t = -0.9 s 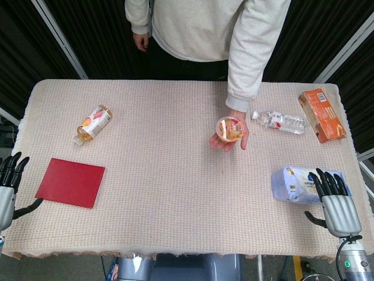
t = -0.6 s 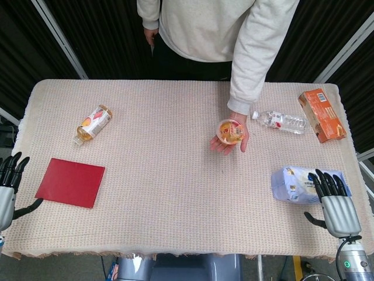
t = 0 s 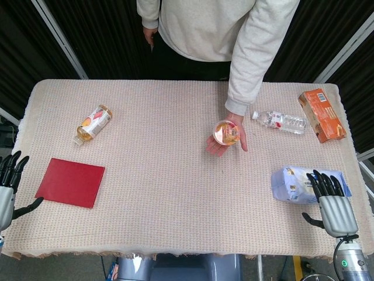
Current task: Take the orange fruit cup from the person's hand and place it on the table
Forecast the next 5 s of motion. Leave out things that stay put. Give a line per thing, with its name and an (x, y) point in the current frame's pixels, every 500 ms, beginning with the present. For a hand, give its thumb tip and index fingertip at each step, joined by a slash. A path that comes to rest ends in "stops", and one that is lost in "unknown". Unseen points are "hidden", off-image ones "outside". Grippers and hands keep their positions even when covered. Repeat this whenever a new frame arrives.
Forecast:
orange fruit cup: (226, 133) (226, 136) (226, 138) (226, 138) (226, 139) (226, 140) (228, 139) (251, 159) (254, 179) (255, 189) (258, 187)
right robot hand: (302, 213)/(307, 174) (293, 194)/(299, 154) (265, 160)/(272, 124) (241, 154)/(245, 122) (227, 152)/(229, 121) (226, 153)/(227, 125) (228, 152)/(230, 123) (251, 174)/(252, 143) (255, 193)/(254, 164) (262, 202)/(262, 172) (274, 201)/(275, 167)
human hand on the right: (246, 151)/(220, 156) (245, 153)/(219, 159) (245, 155)/(217, 161) (245, 155)/(218, 162) (244, 155)/(219, 163) (245, 157)/(220, 164) (240, 155)/(216, 163) (235, 144)/(209, 152) (239, 143)/(214, 153) (246, 142)/(221, 154) (250, 139)/(226, 152)

